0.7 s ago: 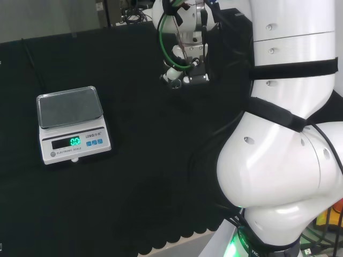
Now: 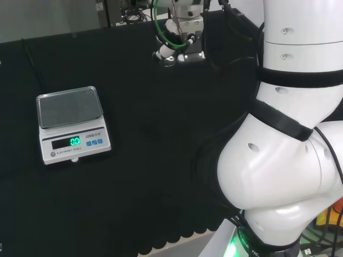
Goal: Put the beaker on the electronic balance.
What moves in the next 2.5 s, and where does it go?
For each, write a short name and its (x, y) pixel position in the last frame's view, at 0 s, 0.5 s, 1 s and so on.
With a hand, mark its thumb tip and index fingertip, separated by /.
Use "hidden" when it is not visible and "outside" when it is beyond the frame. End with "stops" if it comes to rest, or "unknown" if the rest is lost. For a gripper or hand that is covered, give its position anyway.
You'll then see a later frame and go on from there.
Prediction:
clear glass beaker: (166, 52) (134, 57) (98, 76) (69, 94) (66, 101) (67, 102)
robot hand: (156, 57)/(162, 37) (124, 64)/(129, 42) (89, 85)/(90, 61) (59, 102)/(58, 78) (54, 105)/(52, 80) (43, 100)/(41, 67)

